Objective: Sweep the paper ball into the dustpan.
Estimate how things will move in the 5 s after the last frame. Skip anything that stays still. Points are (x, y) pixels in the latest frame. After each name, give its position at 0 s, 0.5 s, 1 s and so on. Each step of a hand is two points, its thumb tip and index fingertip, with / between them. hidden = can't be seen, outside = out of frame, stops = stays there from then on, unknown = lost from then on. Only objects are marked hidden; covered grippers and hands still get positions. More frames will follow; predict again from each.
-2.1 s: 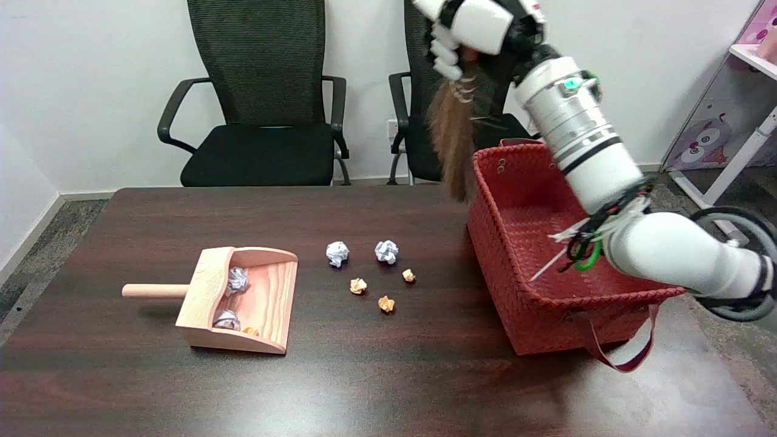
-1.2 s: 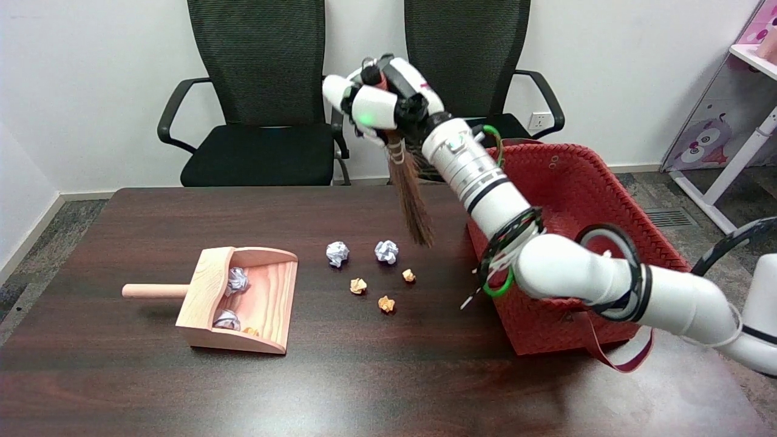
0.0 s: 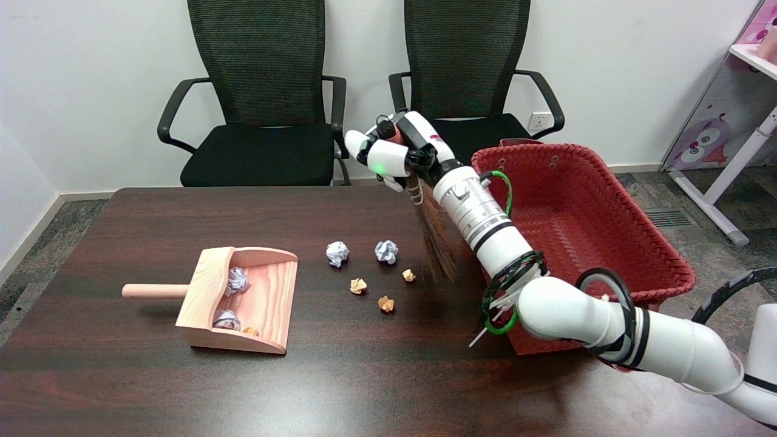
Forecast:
brown straw hand broom: (422, 208) (410, 224) (397, 240) (385, 256) (363, 269) (335, 273) (342, 245) (371, 221) (399, 197) (410, 188) (411, 190)
grey paper ball: (386, 251) (382, 253) (377, 255) (373, 256) (347, 266) (300, 294) stops
small orange paper ball: (358, 286) (358, 286) (358, 286) (358, 286) (357, 286) (305, 311) (302, 318) stops
small orange paper ball: (386, 303) (386, 303) (386, 303) (386, 303) hidden (312, 329) stops
small orange paper ball: (408, 276) hidden hidden hidden hidden (317, 316) (310, 286) (331, 259) (352, 232) (385, 238) (409, 260)
white five-fingered robot hand: (350, 138)/(387, 170) (337, 154)/(374, 186) (324, 170)/(361, 202) (311, 186)/(348, 217) (302, 178)/(336, 212) (307, 160)/(334, 202) (350, 127)/(368, 176) (393, 104)/(404, 157) (437, 81)/(441, 138) (404, 91)/(422, 144) (362, 112)/(393, 153)

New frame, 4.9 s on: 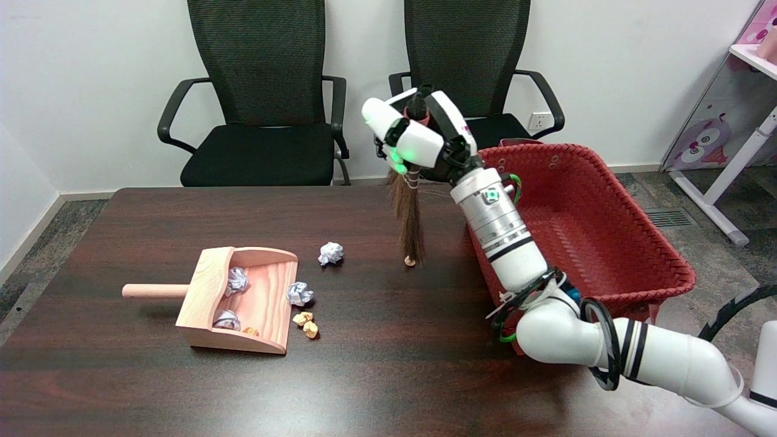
brown straw hand broom: (409, 192) (416, 182) (413, 203) (404, 229) (385, 252) (351, 267) (314, 278) (281, 284) (283, 259) (293, 227) (313, 198)
grey paper ball: (330, 254) (330, 254) (330, 254) (330, 254) (330, 254) (323, 255) (314, 257) stops
grey paper ball: (300, 294) (300, 294) (300, 294) (300, 294) (300, 294) (300, 294) (298, 295) (248, 303) (233, 304) stops
small orange paper ball: (302, 318) (302, 318) (302, 318) (302, 318) (302, 318) (302, 318) (299, 320) (264, 324) (251, 323) (247, 320) (244, 318)
small orange paper ball: (310, 329) (310, 329) (310, 329) (310, 329) (310, 329) (310, 329) (306, 331) (273, 330) (263, 327) stops
small orange paper ball: (409, 260) (409, 260) (409, 260) (409, 260) hidden hidden hidden (256, 314) (254, 318) (251, 322) (249, 324)
red woven basket: (574, 246) (574, 246) (574, 246) (574, 246) (571, 248) (564, 255) (553, 264) (543, 274) (541, 277) stops
white five-fingered robot hand: (368, 108)/(397, 153) (338, 130)/(379, 155) (321, 168)/(365, 184) (316, 194)/(358, 209) (299, 199)/(343, 223) (273, 194)/(314, 226) (249, 188)/(288, 225) (230, 177)/(266, 219) (256, 143)/(285, 191) (293, 103)/(314, 158) (328, 68)/(345, 129)

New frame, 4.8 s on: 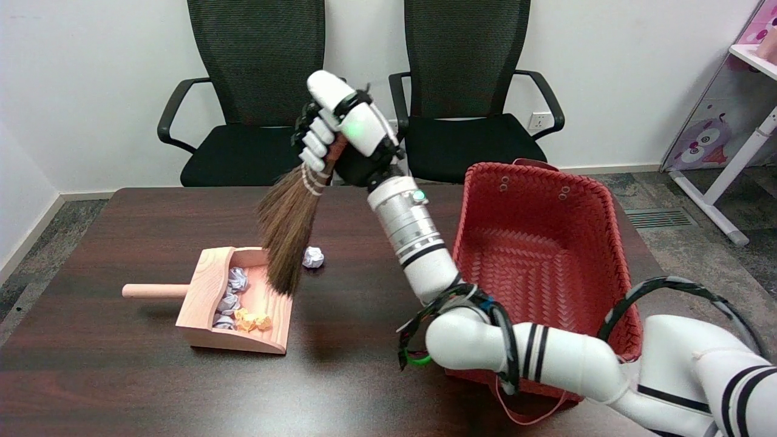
brown straw hand broom: (300, 208) (333, 183) (365, 159) (387, 146) (396, 140) (388, 146) (366, 164) (345, 184) (329, 213) (313, 241) (296, 267)
grey paper ball: (312, 257) (312, 257) (312, 257) (312, 257) (312, 257) (312, 257) (312, 257) (311, 258) (308, 261) (304, 264) (295, 272)
white five-fingered robot hand: (314, 79)/(331, 138) (347, 50)/(364, 115) (380, 22)/(397, 92) (379, 16)/(404, 85) (362, 27)/(395, 85) (323, 65)/(364, 105) (280, 123)/(324, 143) (242, 174)/(288, 179) (224, 199)/(271, 204) (207, 224)/(254, 229) (189, 239)/(237, 246)

